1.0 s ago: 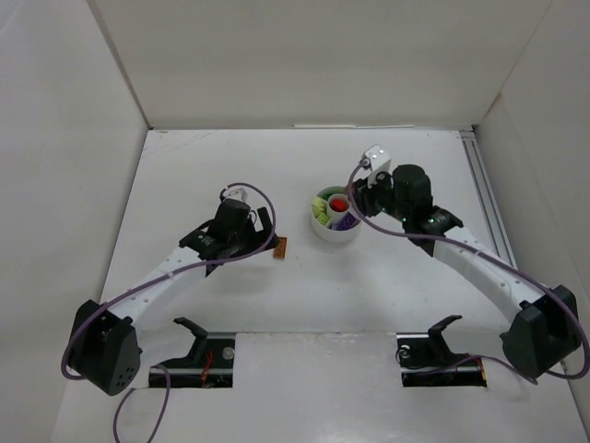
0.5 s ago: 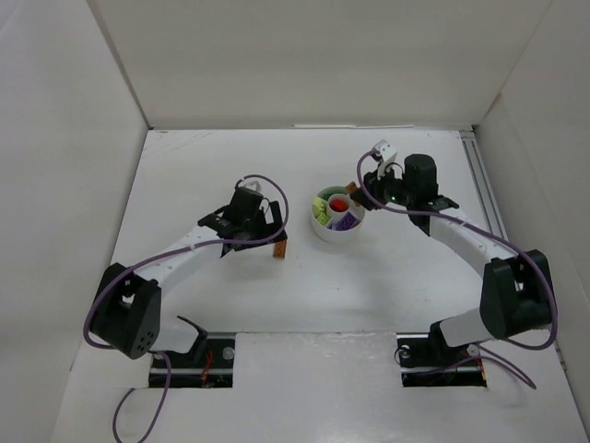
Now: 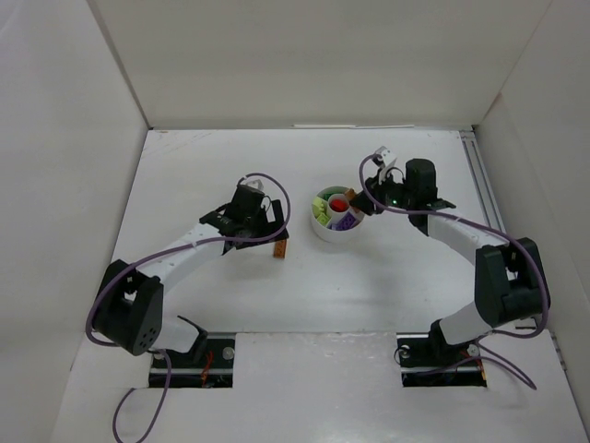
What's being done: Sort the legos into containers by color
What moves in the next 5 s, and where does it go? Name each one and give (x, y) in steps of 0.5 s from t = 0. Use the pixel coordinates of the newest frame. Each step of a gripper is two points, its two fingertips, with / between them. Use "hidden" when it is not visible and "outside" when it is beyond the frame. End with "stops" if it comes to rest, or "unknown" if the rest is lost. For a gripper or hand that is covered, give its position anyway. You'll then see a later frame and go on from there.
orange-brown lego plate: (280, 247) (280, 247) (280, 247) (283, 240) (289, 223) hidden hidden (358, 205) stops
robot's left gripper: (257, 241)/(287, 235) (259, 241)/(289, 237) (266, 242)/(286, 241) (277, 241)/(285, 241) (297, 191)/(306, 191) (350, 172)/(358, 174) (363, 173)/(371, 175) (360, 182)/(368, 184) (354, 181)/(372, 187) (328, 149)/(361, 153) (224, 196)/(254, 179)
robot's right gripper: (350, 201)/(356, 196) (348, 203)/(358, 193) (362, 190)/(377, 180) (370, 197)/(385, 188) (380, 197)/(397, 188) (406, 192)/(430, 186) (404, 194)/(428, 188) (403, 194)/(426, 188) (402, 195)/(425, 189) (402, 194)/(434, 188) (411, 197)/(442, 202)

